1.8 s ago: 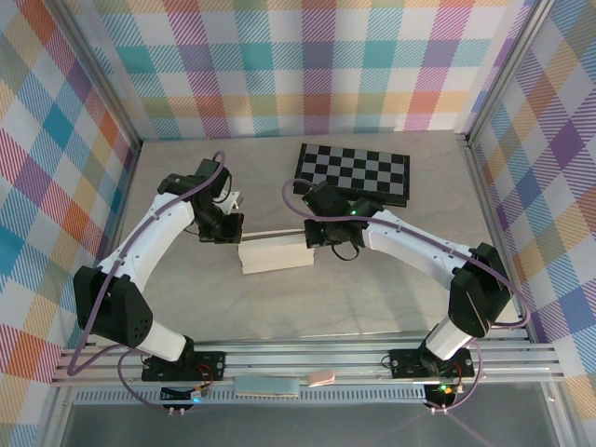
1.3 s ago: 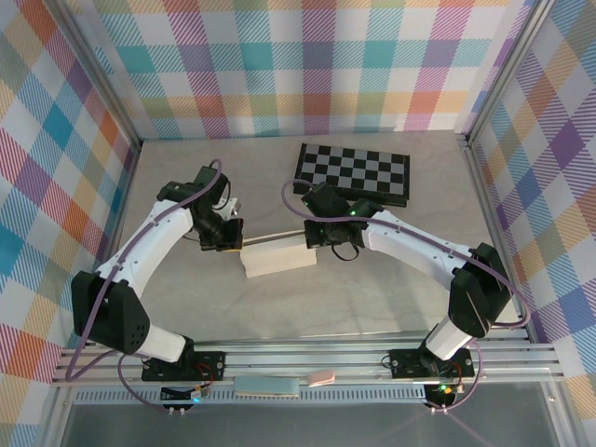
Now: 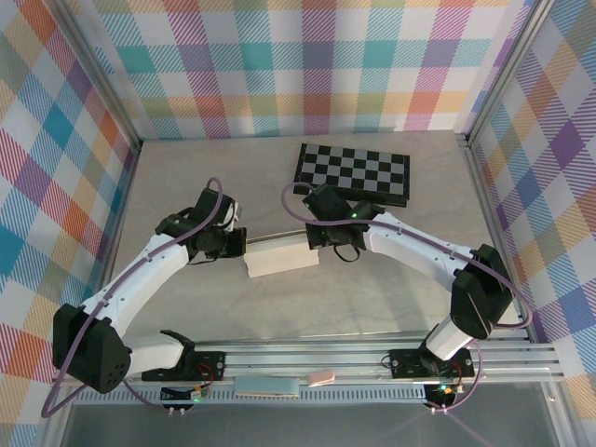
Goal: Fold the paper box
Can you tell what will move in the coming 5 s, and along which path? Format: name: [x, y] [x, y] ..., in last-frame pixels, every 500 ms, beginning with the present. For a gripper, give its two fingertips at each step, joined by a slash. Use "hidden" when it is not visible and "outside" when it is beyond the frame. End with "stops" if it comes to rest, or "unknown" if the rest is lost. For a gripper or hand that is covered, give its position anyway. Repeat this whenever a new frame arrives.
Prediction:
white paper box: [281, 253] [283, 256] [286, 256] [289, 256] [291, 256] [293, 256] stops
robot's left gripper: [242, 249]/[242, 249] [244, 250]/[244, 250] [246, 249]/[247, 249] [250, 250]/[250, 250] [253, 249]/[253, 249] [253, 249]/[253, 249] [252, 256]/[256, 256] [255, 256]/[256, 256] stops
robot's right gripper: [317, 234]/[317, 234] [320, 240]/[320, 240] [318, 246]/[330, 246] [320, 228]/[341, 245] [321, 230]/[330, 254] [324, 234]/[329, 248] [324, 234]/[327, 246] [325, 225]/[336, 245] [335, 219]/[344, 229] [327, 228]/[334, 236] [327, 230]/[334, 237]

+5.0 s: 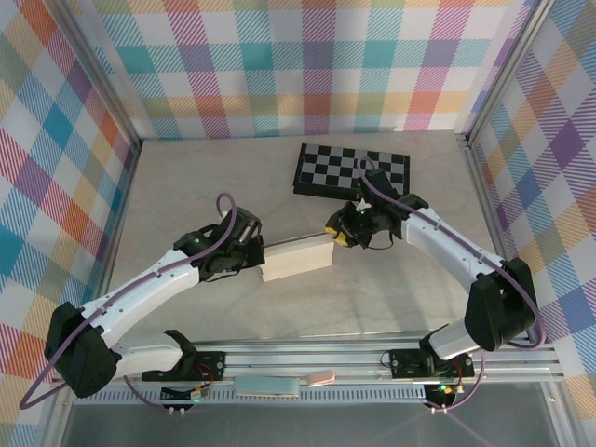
robot's right gripper: [327, 230]/[334, 237] [329, 222]/[337, 230] [328, 227]/[334, 232] [330, 231]/[332, 234] [332, 237]/[335, 239] [333, 240]/[337, 242] [333, 242]/[347, 251] [333, 241]/[341, 260] [332, 237]/[335, 253] stops

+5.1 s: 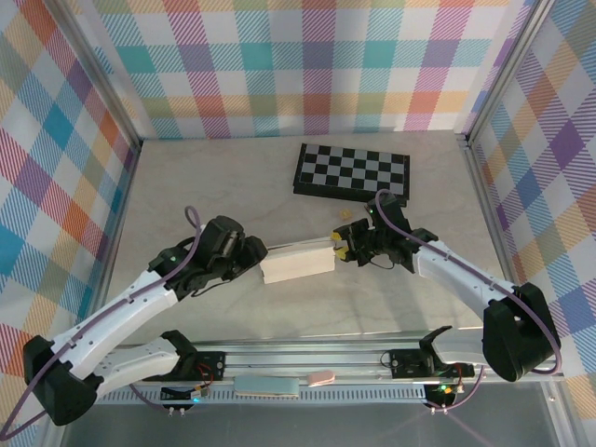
robot's left gripper: [248, 261]/[262, 251] [253, 263]/[256, 243] [260, 264]/[260, 244] [260, 266]/[261, 252] [260, 263]/[260, 254] [261, 259]/[261, 256] stops

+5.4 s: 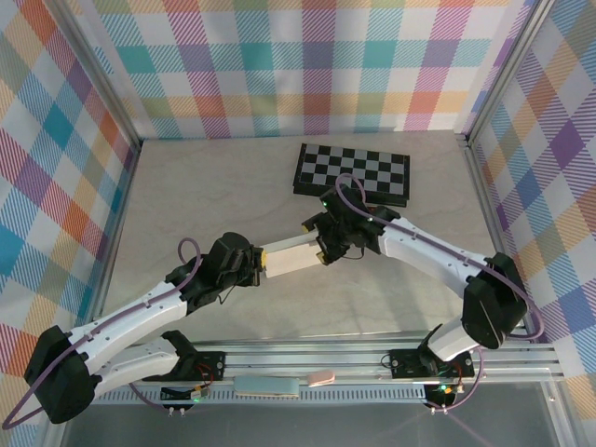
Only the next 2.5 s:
white paper box: [298, 251] [294, 247] [290, 242] stops
robot's left gripper: [263, 255]/[263, 255] [264, 260]/[264, 254] [245, 273]/[247, 256] [231, 262]/[243, 232] [180, 225]/[214, 211] [176, 240]/[209, 235]
robot's right gripper: [307, 231]/[318, 252] [302, 234]/[309, 250] [306, 238]/[311, 250] [314, 212]/[330, 236] [407, 206]/[442, 219] [400, 228]/[434, 229]

